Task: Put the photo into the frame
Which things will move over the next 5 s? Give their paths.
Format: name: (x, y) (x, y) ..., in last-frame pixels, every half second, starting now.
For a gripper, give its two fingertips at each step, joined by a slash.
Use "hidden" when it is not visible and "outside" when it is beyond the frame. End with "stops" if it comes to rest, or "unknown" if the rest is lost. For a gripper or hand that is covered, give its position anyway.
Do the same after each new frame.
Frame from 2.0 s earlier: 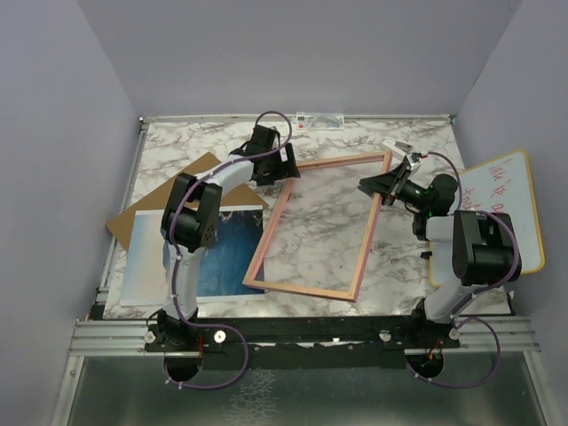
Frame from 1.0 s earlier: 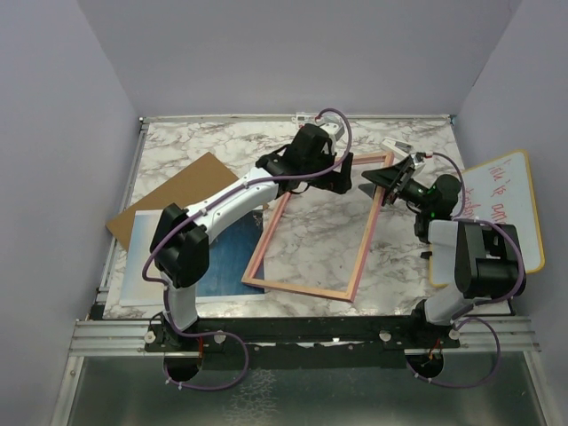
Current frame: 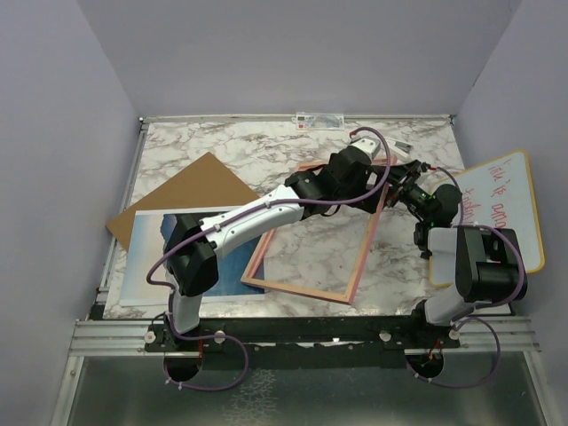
clear plastic pane: (321, 224) (321, 224) (321, 224) (321, 224) (320, 222) (316, 218) (303, 200) (300, 193) (301, 190) (305, 193) (309, 196)
robot's left gripper: (346, 187)/(377, 199) (350, 191)/(374, 203) (356, 195)/(372, 204) (352, 193)/(364, 199) (345, 190)/(354, 195) (342, 186)/(342, 186) (312, 157)/(312, 157) (306, 151)/(306, 151) (306, 147)/(306, 147) (311, 145)/(311, 145) (322, 154)/(322, 154)
robot's right gripper: (372, 166)/(363, 183) (372, 167)/(363, 185) (371, 169)/(363, 187) (370, 170)/(363, 187) (370, 169)/(363, 186) (366, 170)/(366, 182) (361, 183)/(365, 196) (363, 183)/(375, 200) (376, 178)/(394, 195) (359, 175)/(370, 192) (338, 182)/(346, 189)

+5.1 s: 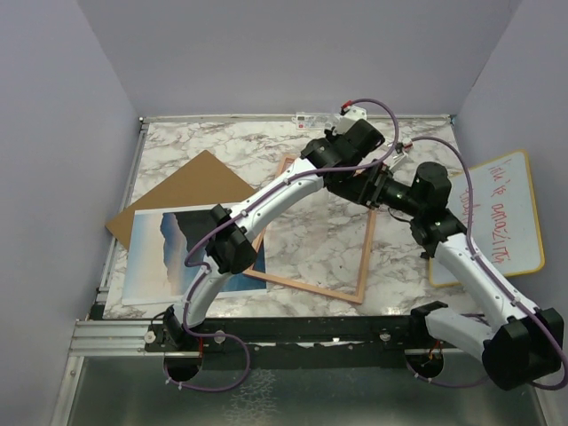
clear plastic pane: (311, 197) (311, 198) (310, 196) (307, 190) (304, 185) (302, 190) (301, 196) (302, 204) (306, 210) (309, 216) (310, 219)
robot's left gripper: (324, 156)/(324, 156) (324, 156)/(327, 156) (310, 158)/(332, 162) (290, 143)/(320, 145) (273, 115)/(304, 115) (242, 100)/(273, 96) (229, 122)/(259, 118) (233, 157)/(261, 154) (240, 197)/(263, 194) (252, 195)/(268, 192) (255, 195)/(267, 192)
robot's right gripper: (330, 188)/(340, 192) (324, 197)/(337, 203) (323, 202)/(337, 209) (328, 201)/(341, 208) (328, 208)/(336, 206) (331, 216)/(336, 215) (332, 217)/(344, 219) (350, 213)/(361, 225) (350, 207)/(353, 212) (351, 211)/(351, 211) (346, 230)/(346, 230)

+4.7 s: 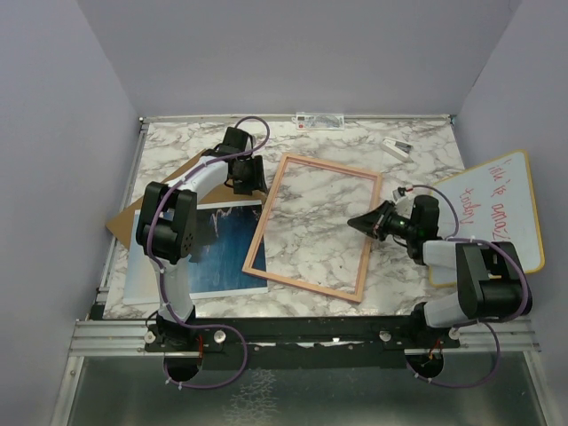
robot's right gripper: (349, 222)/(349, 222) (346, 228)/(346, 228) (346, 225)/(346, 225) (342, 235)/(342, 236) (341, 241)/(341, 241) (344, 245)/(344, 246) (344, 250)/(344, 250) (342, 254)/(342, 254) (343, 254)/(343, 254) (342, 251)/(343, 251) (340, 248)/(340, 248)

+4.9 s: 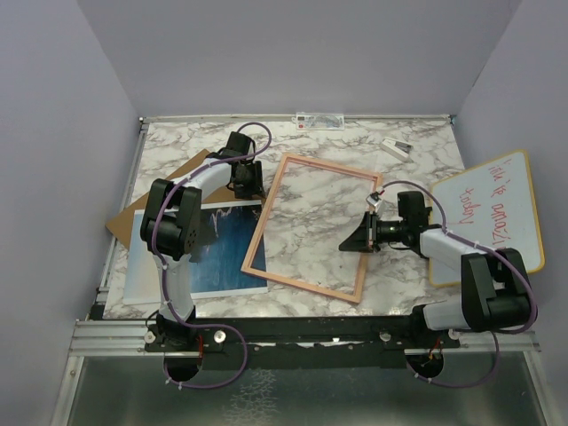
wooden picture frame: (317, 223) (317, 223) (317, 223) (316, 223) (315, 223) (315, 223) (315, 223) (316, 222) (323, 216) (329, 210) (329, 210)
clear plastic pane: (315, 222) (315, 222) (316, 223) (316, 223) (315, 223) (315, 223) (315, 223) (316, 222) (323, 216) (329, 210) (329, 210)
robot's left gripper: (254, 198)/(265, 196) (254, 198)/(265, 196) (255, 198)/(267, 196) (256, 196)/(271, 193) (258, 195)/(275, 192) (256, 191)/(276, 188) (257, 193)/(278, 190) (267, 198)/(286, 195) (273, 201)/(288, 198) (270, 194)/(291, 192) (224, 192)/(245, 188)
robot's right gripper: (340, 247)/(340, 247) (340, 251)/(340, 251) (342, 256)/(342, 256) (343, 259)/(343, 259) (337, 251)/(345, 260) (342, 246)/(361, 262) (356, 234)/(380, 250) (350, 213)/(371, 228) (356, 192)/(376, 204) (368, 183)/(390, 196) (320, 170)/(339, 178)

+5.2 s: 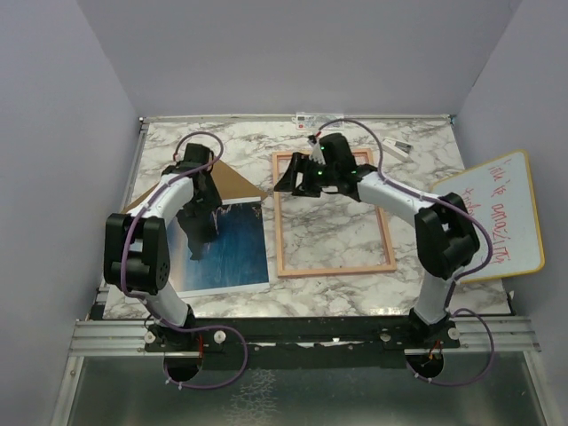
blue seascape photo: (197, 248) (197, 248) (197, 247) (197, 247) (201, 238) (209, 228) (222, 224) (231, 233) (236, 238) (242, 240) (240, 211)
robot's left gripper: (200, 214)/(216, 207) (188, 224)/(195, 220) (189, 226)/(196, 222) (190, 226)/(197, 222) (190, 223)/(198, 218) (175, 172)/(199, 151) (207, 183)/(222, 157) (218, 201)/(229, 175) (221, 205)/(232, 177) (227, 201)/(231, 189) (230, 182)/(230, 182)
robot's right gripper: (277, 188)/(293, 193) (242, 200)/(259, 203) (246, 207)/(266, 210) (234, 223)/(250, 225) (236, 224)/(236, 224) (238, 201)/(238, 201) (248, 203)/(248, 203) (259, 209)/(259, 209) (264, 209)/(264, 209) (268, 207)/(268, 207) (270, 207)/(282, 187)

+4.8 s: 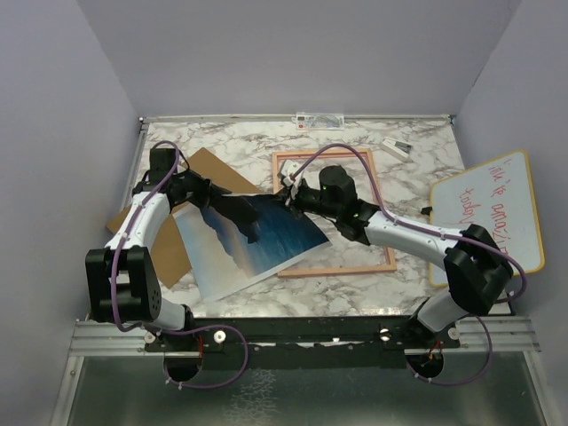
blue seascape photo: (246, 240) (233, 178) (273, 117) (298, 134) (330, 164) (339, 196) (326, 214) (326, 211) (335, 210) (333, 209) (338, 209)
robot's left gripper: (230, 192)/(230, 192) (225, 138)/(225, 138) (264, 92)/(264, 92) (302, 123)/(302, 123) (332, 128)/(332, 128) (311, 187)/(311, 187) (290, 204)/(290, 204) (289, 197)/(289, 197) (300, 202)/(300, 202) (297, 201)/(297, 201) (304, 203)/(304, 202)
robot's right gripper: (269, 199)/(269, 199) (282, 201)/(303, 175) (334, 156)/(361, 155) (379, 183)/(400, 198) (383, 183)/(402, 199) (387, 187)/(405, 204) (386, 191)/(403, 208) (384, 195)/(402, 211) (382, 198)/(399, 214) stops

